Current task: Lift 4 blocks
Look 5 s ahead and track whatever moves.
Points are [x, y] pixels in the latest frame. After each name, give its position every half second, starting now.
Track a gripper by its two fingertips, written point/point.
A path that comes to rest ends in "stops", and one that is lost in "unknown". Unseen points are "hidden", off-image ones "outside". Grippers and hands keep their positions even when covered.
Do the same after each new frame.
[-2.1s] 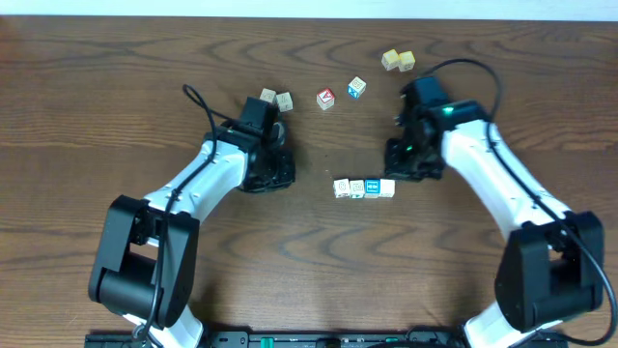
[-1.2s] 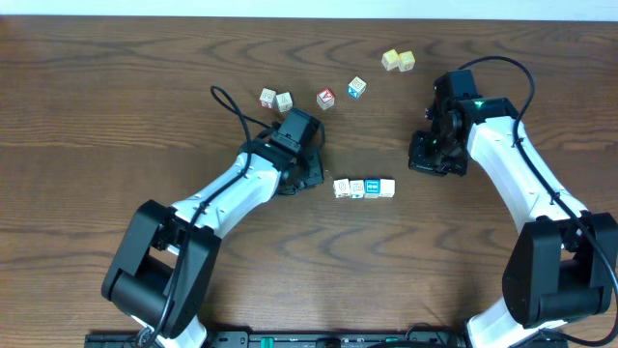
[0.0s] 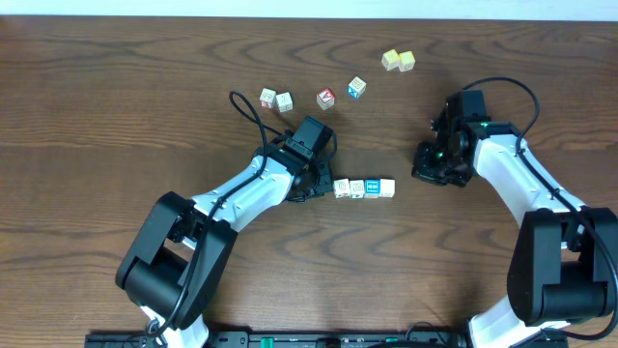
robot's left gripper: [317, 185]/[319, 185] [325, 188]/[326, 187] [330, 183]/[331, 183] [330, 184]/[332, 184] [331, 182]/[333, 182] [332, 183]/[334, 182] [313, 178]/[315, 177] [307, 181]/[308, 181] [307, 181]/[308, 181] [306, 182]/[308, 182] [283, 192]/[284, 191]
robot's right gripper: [418, 175]/[418, 175] [416, 179]/[416, 179] [416, 180]/[416, 180] [414, 180]/[414, 180] [415, 180]/[415, 180] [414, 180]/[414, 180] [412, 180]/[412, 180] [403, 185]/[403, 185] [395, 180]/[395, 180] [393, 181]/[393, 181] [422, 185]/[425, 186]

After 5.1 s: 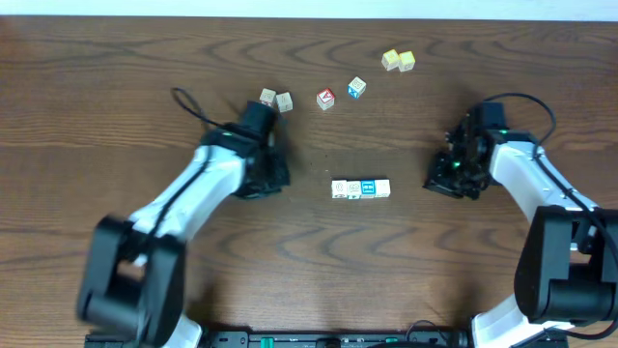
robot's left gripper: [274, 186]/[276, 185] [270, 174]/[277, 172] [316, 184]/[319, 184] [304, 188]/[334, 181] [304, 188]/[334, 181] [304, 188]/[334, 181] [304, 188]/[334, 181] [299, 189]/[339, 179] [274, 192]/[315, 177] [254, 178]/[256, 177] [282, 183]/[284, 183]
robot's right gripper: [427, 185]/[436, 188] [424, 178]/[442, 188] [423, 182]/[431, 186] [409, 175]/[444, 194] [409, 175]/[444, 194] [409, 175]/[444, 194] [409, 175]/[445, 194] [409, 167]/[443, 189] [411, 174]/[440, 194] [424, 180]/[434, 187] [408, 181]/[408, 181]

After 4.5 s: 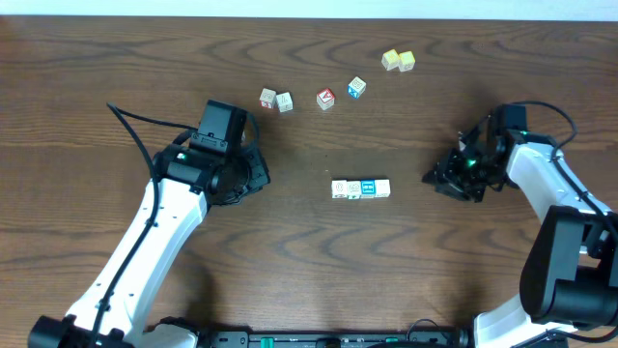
robot's left gripper: [254, 178]/[256, 177] [282, 183]/[284, 183] [303, 196]/[304, 196] [309, 195]/[311, 195] [311, 187]/[312, 187] [318, 185]/[319, 185] [323, 187]/[324, 187] [325, 189]/[326, 188] stops
robot's right gripper: [424, 180]/[434, 187] [408, 181]/[408, 181] [396, 184]/[396, 184] [400, 185]/[400, 185] [398, 186]/[398, 186] [398, 188]/[398, 188] [398, 188]/[398, 188] [398, 187]/[398, 187] [391, 186]/[391, 186] stops

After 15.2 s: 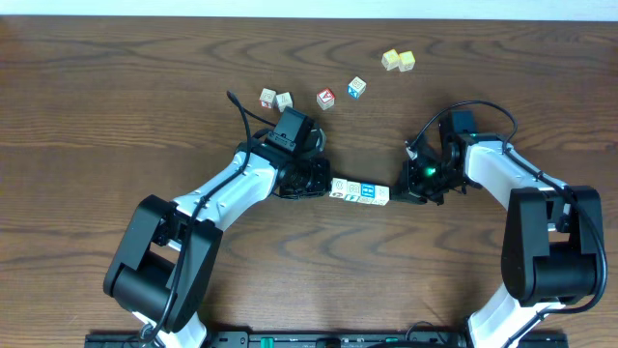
white block with red picture: [338, 188] [337, 188] [341, 179] stops
white block with green picture: [352, 191] [352, 190] [355, 184] [356, 183] [356, 182] [355, 182] [355, 182] [355, 180] stops
blue-topped block: [367, 193] [367, 191] [370, 188] [371, 186] [371, 185] [371, 184] [371, 184] [371, 181] [371, 178] stops
plain white block: [381, 195] [381, 193] [383, 190] [384, 189] [385, 187] [385, 186] [385, 186] [386, 182] [386, 178] stops
robot's left gripper: [330, 188]/[331, 188] [329, 188]/[331, 187] [334, 178]/[335, 178] stops
robot's right gripper: [387, 195]/[387, 195] [387, 192]/[387, 192] [387, 190]/[387, 190] [389, 187]/[389, 187] [391, 184]/[391, 184] [391, 185]/[391, 185] [391, 185]/[391, 185] [392, 178]/[392, 178] [392, 178]/[392, 178] stops

